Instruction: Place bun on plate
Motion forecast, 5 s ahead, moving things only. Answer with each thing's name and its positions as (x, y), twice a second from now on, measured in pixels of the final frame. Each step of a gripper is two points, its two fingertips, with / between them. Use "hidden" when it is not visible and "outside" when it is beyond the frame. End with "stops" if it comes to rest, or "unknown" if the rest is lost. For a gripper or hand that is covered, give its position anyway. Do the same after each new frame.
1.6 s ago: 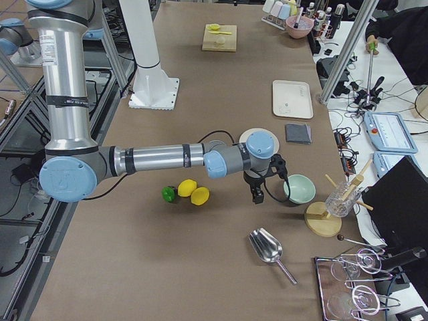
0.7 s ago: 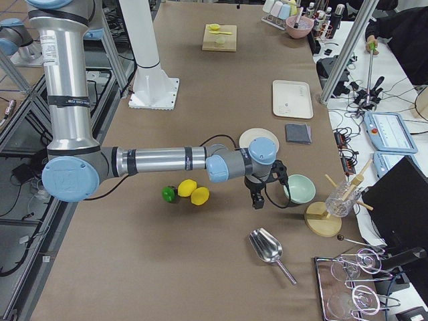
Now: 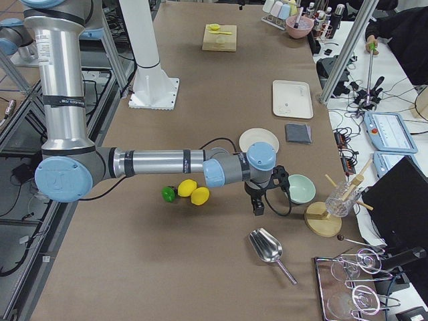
robot's right gripper: (250, 190)/(256, 211) (251, 192)/(256, 213) (249, 194)/(254, 215) (248, 189)/(254, 211) (250, 168)/(257, 187) (257, 155)/(260, 172) (260, 154)/(262, 167) (258, 158)/(260, 169) (260, 155)/(261, 165) (258, 156)/(259, 165) (258, 160)/(259, 161)

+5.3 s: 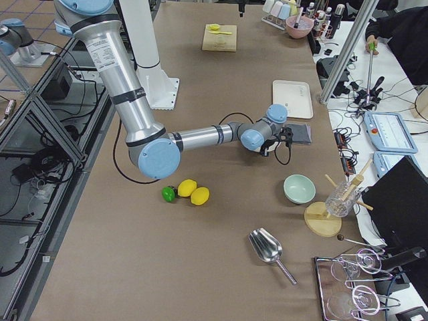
round cream plate: (261, 136) (253, 109) (242, 91) (231, 89) stops
small pale bun: (220, 41) (220, 41) (220, 41) (220, 41) (220, 41) (220, 41) (220, 41) (221, 40) (222, 41) (225, 55) (228, 70)
robot's left gripper: (243, 12)/(241, 16) (244, 14)/(244, 18) (236, 20)/(237, 25) (229, 30)/(230, 35) (224, 36)/(225, 42) (221, 36)/(221, 42) (220, 38)/(221, 42) (220, 39)/(221, 41) (223, 39)/(223, 41) (233, 47)/(233, 49) (233, 66)/(233, 69)
robot's right gripper: (261, 151)/(261, 152) (257, 119)/(257, 120) (239, 99)/(238, 99) (229, 99)/(229, 99) (226, 99)/(226, 100) (225, 97)/(224, 99) (225, 90)/(223, 101) (227, 86)/(225, 100) (237, 86)/(234, 100) (257, 102)/(254, 117) (257, 129)/(255, 146)

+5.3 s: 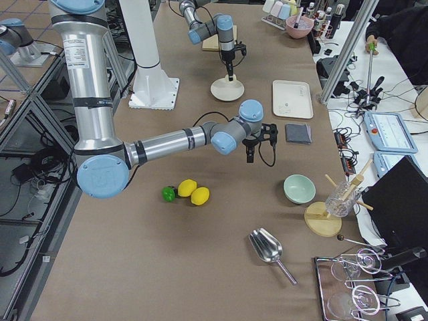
small pale bun: (230, 78) (230, 83) (229, 87) (229, 92) stops
robot's left gripper: (231, 78)/(231, 80) (230, 89)/(230, 91) (229, 90)/(229, 93) (231, 82)/(232, 90) (247, 53)/(246, 61) (254, 17)/(251, 24) (245, 7)/(242, 13) (242, 6)/(239, 12) (242, 4)/(240, 9) (243, 1)/(241, 5) outside/(242, 4)
robot's right gripper: (250, 142)/(250, 160) (248, 148)/(249, 166) (248, 150)/(249, 167) (249, 150)/(250, 168) (253, 158)/(255, 177) (255, 183)/(260, 203) (252, 195)/(257, 217) (252, 196)/(256, 218) (253, 198)/(257, 221) stops

